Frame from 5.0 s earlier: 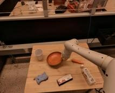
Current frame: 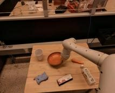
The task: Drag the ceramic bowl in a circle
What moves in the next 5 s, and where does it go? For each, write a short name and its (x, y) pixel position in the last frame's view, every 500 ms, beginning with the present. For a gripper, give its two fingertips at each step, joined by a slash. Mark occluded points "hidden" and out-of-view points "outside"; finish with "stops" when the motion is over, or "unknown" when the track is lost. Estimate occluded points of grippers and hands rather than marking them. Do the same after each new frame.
robot's right gripper: (62, 64)/(62, 63) (62, 64)/(62, 63) (62, 64)/(62, 63) (62, 64)/(62, 63) (62, 64)/(61, 63) (61, 64)/(61, 63) (61, 64)/(60, 64) (60, 65)/(59, 64) stops

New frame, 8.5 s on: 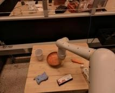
orange ceramic bowl: (55, 59) (55, 57) (56, 54) (60, 54) (62, 54) (63, 54) (63, 54) (63, 54) (60, 56) (57, 58) (54, 61)
robot's right gripper: (60, 65)/(60, 65) (62, 65)/(58, 62) (65, 61)/(57, 55) (74, 63)/(66, 55) (77, 64)/(69, 56) (74, 62)/(66, 55) (71, 62)/(66, 57) (70, 61)/(67, 58) (69, 61)/(69, 61) (69, 65)/(68, 65) (61, 67)/(60, 67)

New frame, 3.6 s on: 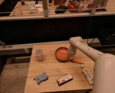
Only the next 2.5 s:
orange ceramic bowl: (63, 54) (60, 57) (57, 59) (53, 61) (51, 57) (58, 52)
robot's right gripper: (69, 61)/(67, 59) (70, 62)/(69, 61) (67, 66)/(67, 66) (59, 67)/(59, 67) (58, 62)/(57, 61) (63, 58)/(63, 58)

